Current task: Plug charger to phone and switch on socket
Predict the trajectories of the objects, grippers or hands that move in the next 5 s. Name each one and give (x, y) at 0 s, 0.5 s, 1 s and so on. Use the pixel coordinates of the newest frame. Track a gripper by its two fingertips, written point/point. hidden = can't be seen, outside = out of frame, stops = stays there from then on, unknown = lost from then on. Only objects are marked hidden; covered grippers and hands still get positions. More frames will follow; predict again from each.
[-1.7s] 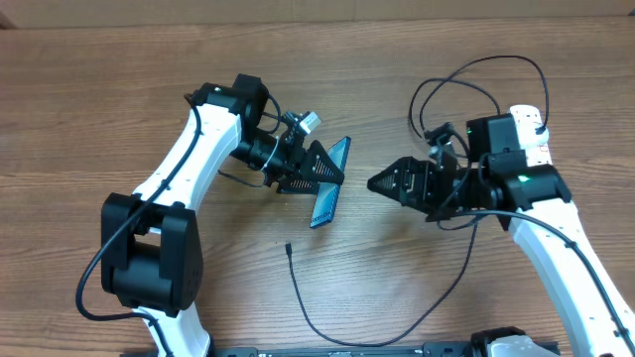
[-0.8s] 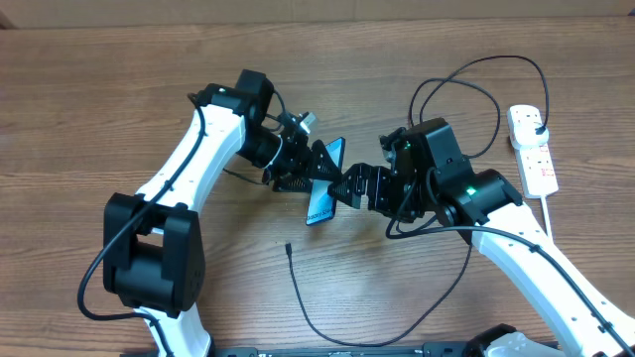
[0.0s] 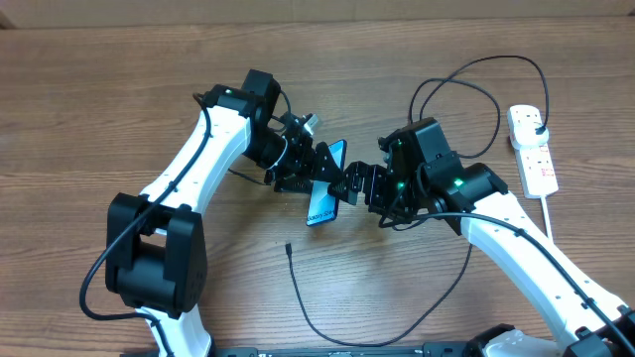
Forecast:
Galaxy smartphone: (326, 182) (324, 182) (334, 188) (334, 187) (336, 188) (337, 183) (339, 164) (330, 147) (327, 141) (332, 141) (343, 136)
robot's left gripper: (316, 189)/(341, 179) (314, 188)/(340, 179) (322, 194)/(349, 185) (322, 193)/(350, 182) (324, 195)/(352, 184) (324, 193)/(353, 183) (329, 167)/(348, 159) (340, 149)/(344, 143) (343, 139)/(343, 136) (340, 137)/(340, 134) (338, 135)/(337, 132)
robot's right gripper: (331, 192)/(368, 206) (327, 195)/(364, 208) (329, 204)/(351, 210) (333, 204)/(348, 209) (337, 205)/(345, 207) (342, 206)/(342, 206) (342, 183)/(342, 183) (327, 176)/(327, 176) (323, 168)/(324, 168) (339, 167)/(339, 167) (344, 166)/(344, 166)

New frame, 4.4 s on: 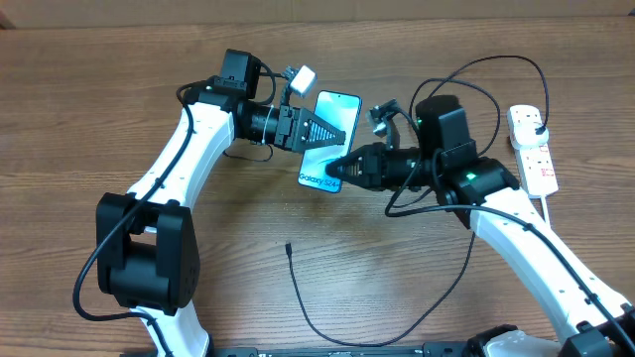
Galaxy smartphone: (329, 142) (343, 136) (343, 138) (342, 140) (340, 144) (333, 153) (312, 186) (306, 219) (322, 238) (337, 251) (348, 251)
robot's left gripper: (342, 138)/(342, 135) (338, 135)/(337, 133) (344, 139)/(344, 136) (344, 139)/(344, 137) (344, 138)/(344, 138) (336, 152)/(336, 152) (314, 186)/(314, 186) (309, 219)/(309, 219) (327, 245)/(327, 244) (343, 248)/(343, 248) (348, 254)/(348, 253)
robot's right gripper: (332, 170)/(332, 170) (345, 165)/(345, 165) (342, 168)/(342, 168) (341, 170)/(341, 170) (342, 173)/(343, 173) (351, 161)/(370, 170) (384, 169)/(422, 183) (406, 168)/(448, 186) stops

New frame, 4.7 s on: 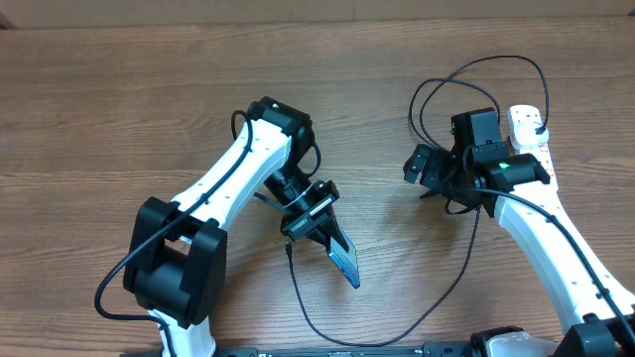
Galaxy smartphone: (342, 254) (351, 250) (360, 246) (363, 242) (363, 240) (363, 237) (363, 234) (362, 228) (359, 223) (351, 224) (335, 215)
robot's left gripper: (346, 251)/(346, 250) (348, 253)/(349, 253) (362, 246)/(362, 246) (368, 237)/(369, 236) (369, 236)/(369, 236) (366, 232)/(367, 232) (369, 229)/(369, 229) (366, 222)/(366, 221) (365, 220)/(365, 219) (359, 225)/(360, 224) (339, 209)/(340, 209)

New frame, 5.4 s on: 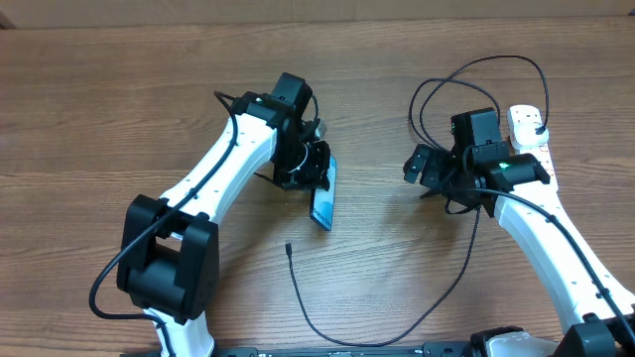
Galaxy smartphone: (322, 191) (311, 183) (288, 168) (284, 181) (285, 183) (285, 177) (287, 176) (288, 173) (285, 168) (280, 161) (268, 154)
robot's left gripper: (325, 185)/(326, 185) (321, 185)/(322, 185) (287, 162)/(288, 162) (286, 178)/(286, 178) (288, 179)/(289, 179) (287, 175)/(287, 175) (290, 174)/(291, 174) (291, 173)/(291, 173) (286, 163)/(286, 163) (283, 158)/(283, 158) (265, 149)/(265, 149)
robot's right gripper: (408, 168)/(450, 186) (408, 168)/(450, 186) (408, 168)/(450, 186) (408, 168)/(450, 186) (408, 168)/(450, 186) (408, 168)/(450, 186) (408, 168)/(450, 186) (408, 168)/(450, 186) (408, 168)/(450, 186) (398, 153)/(439, 170) (362, 180)/(377, 182)

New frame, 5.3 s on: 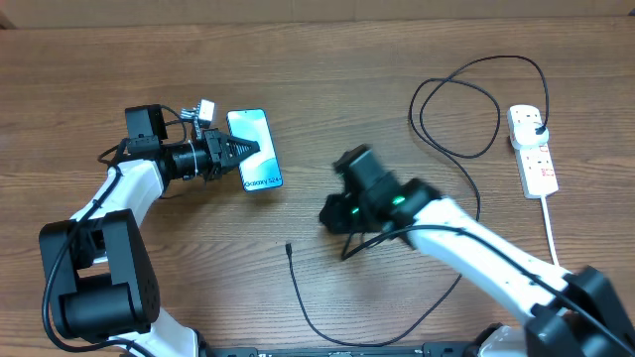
robot's right gripper: (324, 218)/(336, 217) (299, 253)/(313, 251) (291, 249)/(315, 247) (294, 252)/(307, 251) (290, 255)/(308, 253) (288, 258)/(307, 255) (287, 256)/(310, 252) (285, 260)/(302, 257) (293, 261)/(295, 261) (289, 257)/(300, 256) (296, 256)/(296, 256)

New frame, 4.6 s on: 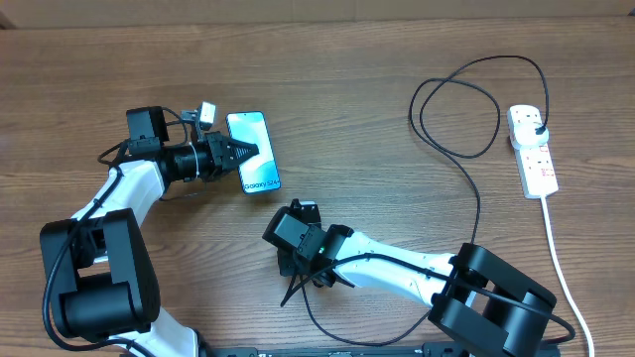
Galaxy smartphone: (254, 152) (253, 151) (251, 155) (247, 171) (244, 165) (249, 162) (258, 163) stops
robot's left gripper: (256, 149)/(256, 149) (257, 148)/(257, 148) (250, 149)/(250, 148) (249, 170)/(249, 169) (246, 162)/(246, 162) (247, 160)/(247, 160) (260, 160)/(260, 160) stops
robot's right gripper: (288, 257)/(299, 255) (300, 257)/(300, 257) (296, 254)/(296, 254) (277, 265)/(277, 265) (283, 264)/(283, 264) (282, 254)/(282, 254) (275, 246)/(275, 246) (276, 235)/(276, 235) stops

